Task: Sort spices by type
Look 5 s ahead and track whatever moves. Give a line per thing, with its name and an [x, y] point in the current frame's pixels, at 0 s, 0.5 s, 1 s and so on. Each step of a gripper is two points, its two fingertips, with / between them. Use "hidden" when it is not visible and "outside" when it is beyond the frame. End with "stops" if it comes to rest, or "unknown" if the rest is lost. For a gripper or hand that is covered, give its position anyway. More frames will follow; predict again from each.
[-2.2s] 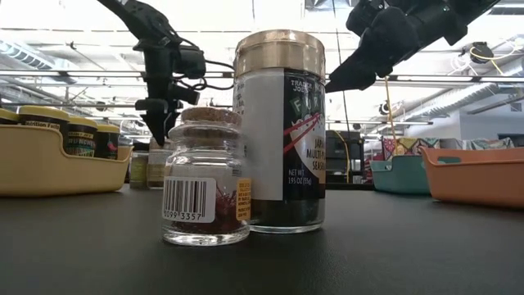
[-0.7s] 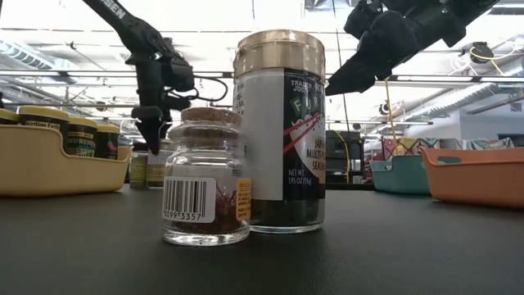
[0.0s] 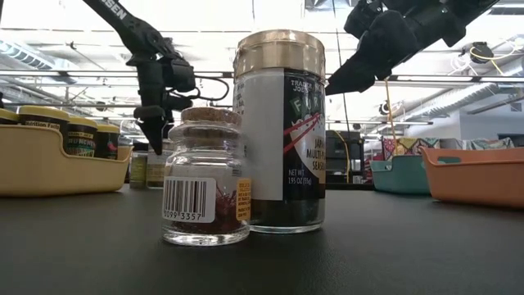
gold-lidded spice jar with pale label: [160, 164] [163, 162] [194, 132] [213, 114] hidden hidden hidden hidden hidden hidden hidden
left gripper: [159, 156]/[164, 150] [164, 152]/[169, 147] [188, 126]/[196, 121] [217, 107]/[226, 103] [240, 107]/[248, 105] [243, 122]/[251, 119] [247, 136]/[253, 134] [248, 140]/[254, 138] [250, 125]/[256, 123] [248, 96]/[246, 95] [261, 64]/[246, 65]

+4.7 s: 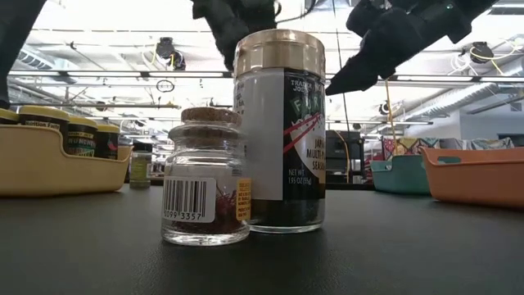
gold-lidded furikake seasoning jar: [279, 132] [279, 132] [279, 132] [279, 132] [280, 132] [280, 132] [279, 133] [279, 116] [277, 82] [273, 75] [280, 111]
left gripper: [247, 84]/[241, 82] [265, 57]/[248, 60] outside [314, 31]/[250, 19] [303, 54]/[251, 48] [291, 78]/[253, 77] [292, 83]/[258, 87] [287, 75]/[258, 78] [286, 55]/[262, 61] [281, 67]/[263, 69] [289, 104]/[272, 105]
right gripper: [325, 93]/[329, 82] [336, 84]/[334, 80] [352, 69]/[347, 63] [353, 66]/[349, 61] [356, 70]/[352, 65] [359, 74]/[355, 69] [360, 75]/[356, 70] [361, 79]/[357, 74] [355, 91]/[352, 87] [339, 104]/[337, 100] [333, 109]/[330, 105]

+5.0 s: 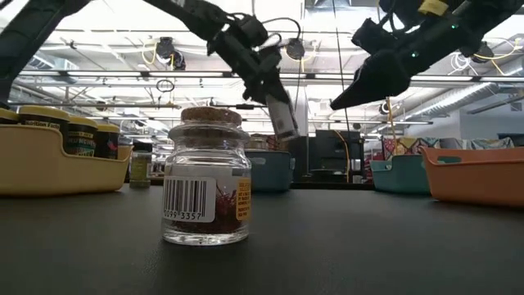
gold-lidded furikake seasoning jar: [280, 111] [278, 144] [271, 157] [272, 159] stops
left gripper: [289, 104]/[272, 105] [287, 131]/[272, 131] [278, 142]/[264, 139] [279, 146]/[264, 142] [279, 150]/[264, 145] [280, 117]/[272, 118] [221, 70]/[218, 68] [201, 104]/[204, 102] [188, 125]/[206, 119] [189, 134]/[212, 133] [196, 142]/[217, 142]
right gripper: [333, 109]/[330, 105] [323, 96]/[320, 93] [321, 91]/[318, 88] [321, 91]/[318, 88] [321, 91]/[318, 88] [322, 92]/[319, 88] [324, 98]/[322, 94] [324, 97]/[321, 93] [342, 87]/[340, 83] [347, 83]/[344, 80] [346, 82]/[343, 78]

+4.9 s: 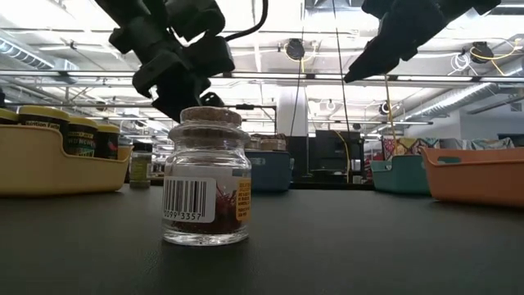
small glass saffron jar: hidden hidden hidden hidden hidden hidden [299, 83] [310, 88] [335, 88] [409, 99] [457, 127]
left gripper: [195, 135]/[217, 137] [200, 167]/[218, 162] [210, 173]/[220, 166] [213, 160]/[223, 154] [236, 124]/[240, 121] [279, 90]/[270, 91] [306, 73]/[289, 76] [317, 78]/[300, 81] [341, 77]/[325, 82] [418, 86]/[401, 93] [470, 113]/[450, 118]
right gripper: [346, 82]/[343, 79] [345, 80]/[342, 77] [345, 80]/[342, 77] [350, 85]/[347, 81] [371, 103]/[368, 100] [405, 134]/[401, 131] [429, 157]/[424, 153] [425, 142]/[421, 138] [402, 89]/[398, 85] [406, 79]/[402, 76] [400, 80]/[397, 77]

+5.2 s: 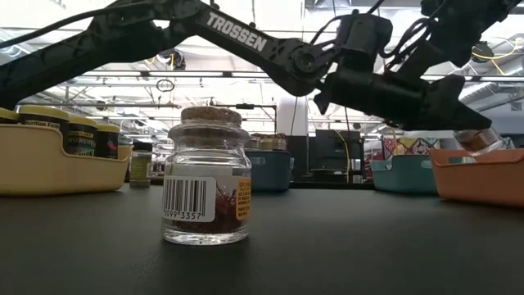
small glass saffron jar: [477, 138] [474, 147] [474, 154] [473, 164] stops
left gripper: [491, 124]/[470, 128] [488, 139]/[467, 140] [487, 147]/[468, 148] [489, 146]/[466, 147] [489, 129]/[464, 131] [434, 103]/[419, 108] [316, 71]/[309, 71] [185, 46]/[184, 40] [54, 61]/[60, 57] [4, 82]/[47, 65] [0, 66]/[62, 56]
right gripper: [398, 80]/[395, 77] [391, 84]/[388, 81] [389, 86]/[386, 82] [389, 84]/[387, 81] [395, 80]/[392, 77] [408, 74]/[405, 70] [407, 78]/[403, 74] [404, 84]/[395, 78] [409, 86]/[382, 70] [405, 91]/[381, 67] [401, 93]/[385, 69]

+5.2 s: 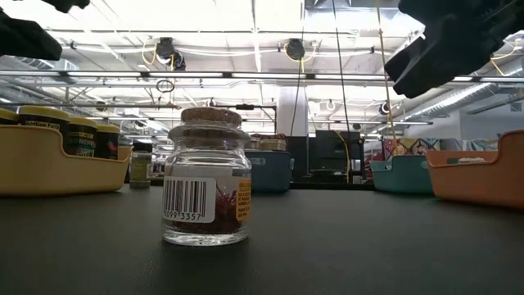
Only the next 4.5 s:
left gripper: [0, 57]/[60, 57] [0, 91]/[57, 87] [0, 109]/[66, 97] [0, 107]/[82, 86] outside outside outside outside outside outside
right gripper: [399, 93]/[386, 71] [399, 95]/[387, 72] [400, 97]/[387, 73] [404, 97]/[388, 73] [418, 100]/[392, 74] [427, 103]/[396, 74] stops

